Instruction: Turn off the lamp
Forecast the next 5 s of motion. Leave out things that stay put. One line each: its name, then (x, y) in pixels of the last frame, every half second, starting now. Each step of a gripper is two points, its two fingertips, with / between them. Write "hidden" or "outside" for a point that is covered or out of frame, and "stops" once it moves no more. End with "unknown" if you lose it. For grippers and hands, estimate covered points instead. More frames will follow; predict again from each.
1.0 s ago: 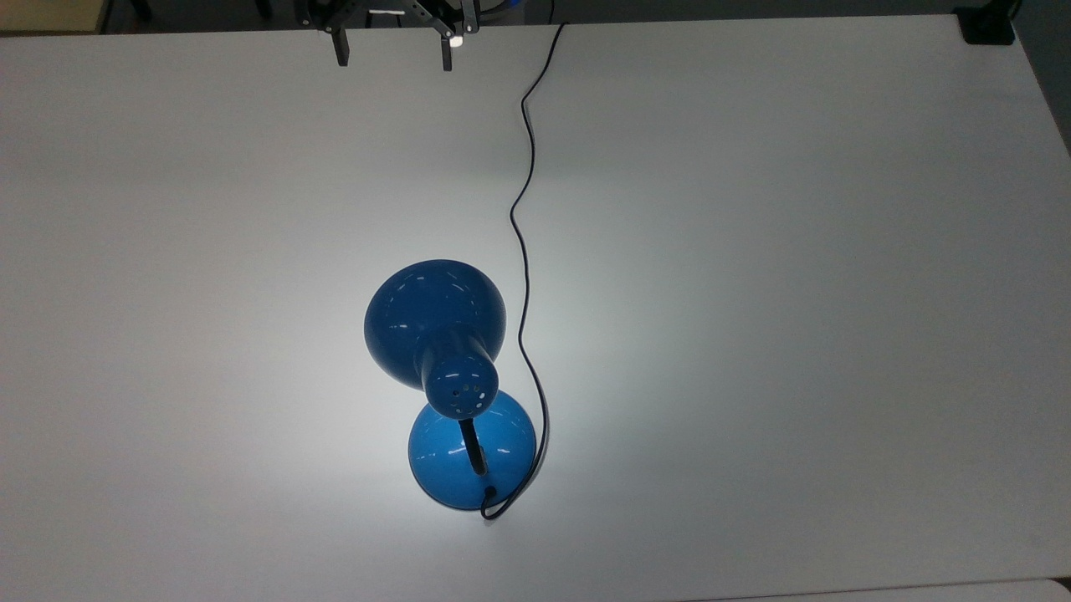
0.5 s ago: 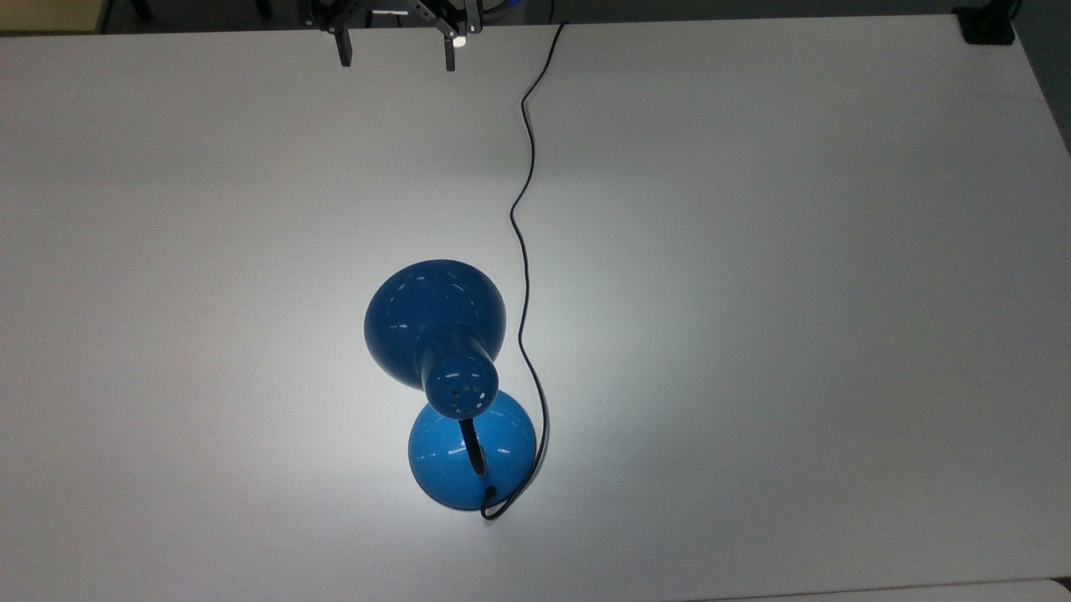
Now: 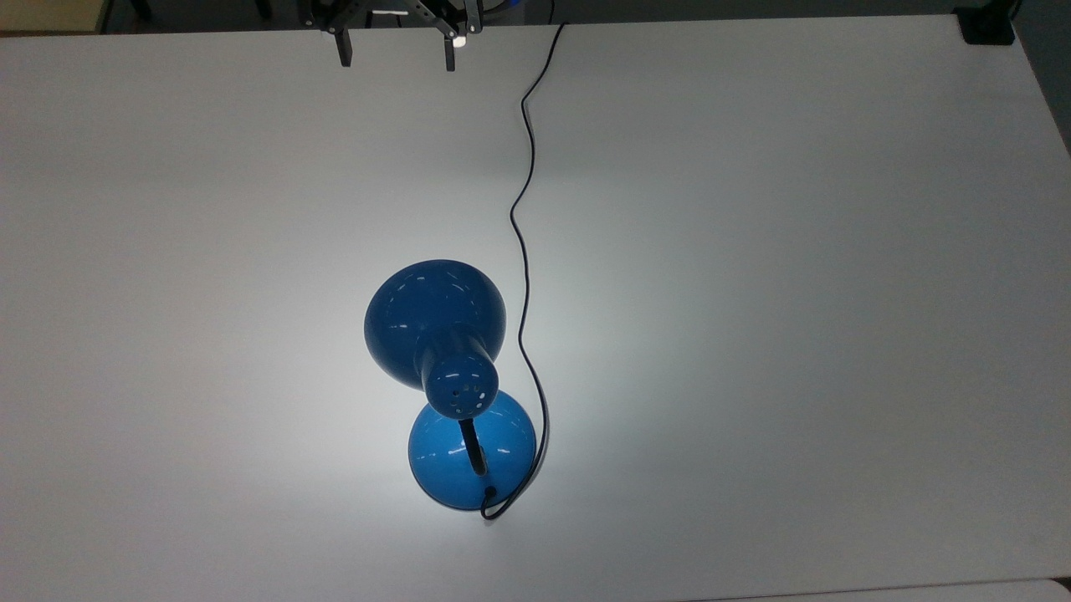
black robot gripper: (346, 65)/(450, 70) (349, 80)/(451, 71) (368, 128)/(439, 118) (406, 208)/(417, 207) (427, 284)/(437, 283) (447, 339)/(456, 337) (455, 372)/(463, 370) (460, 393)/(469, 391) stops

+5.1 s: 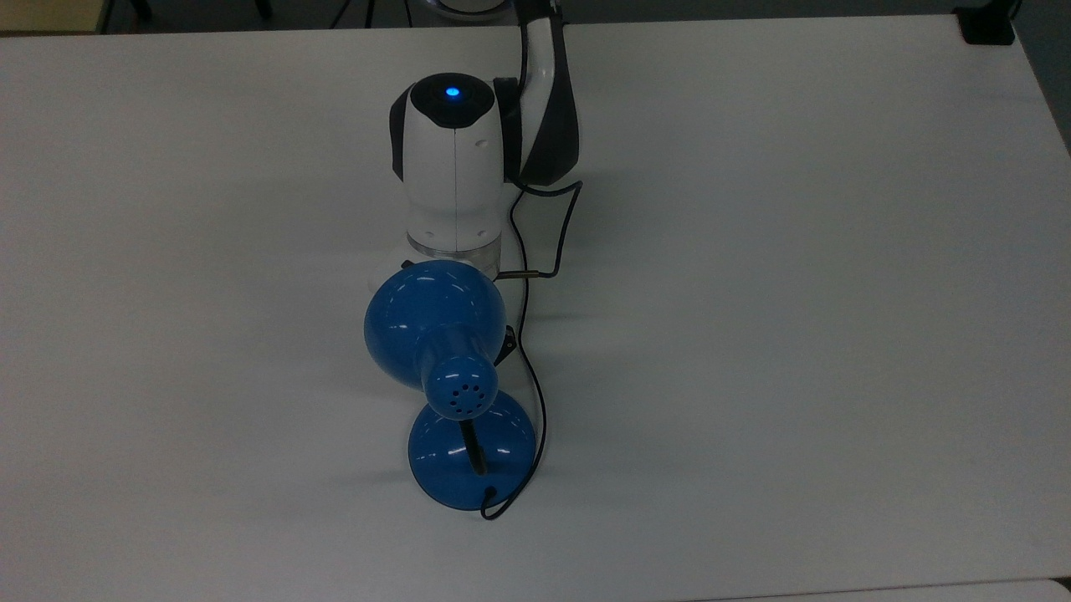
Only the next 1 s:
black robot gripper: (458, 396)/(467, 395) (425, 364)/(474, 361) (386, 228)/(474, 230)

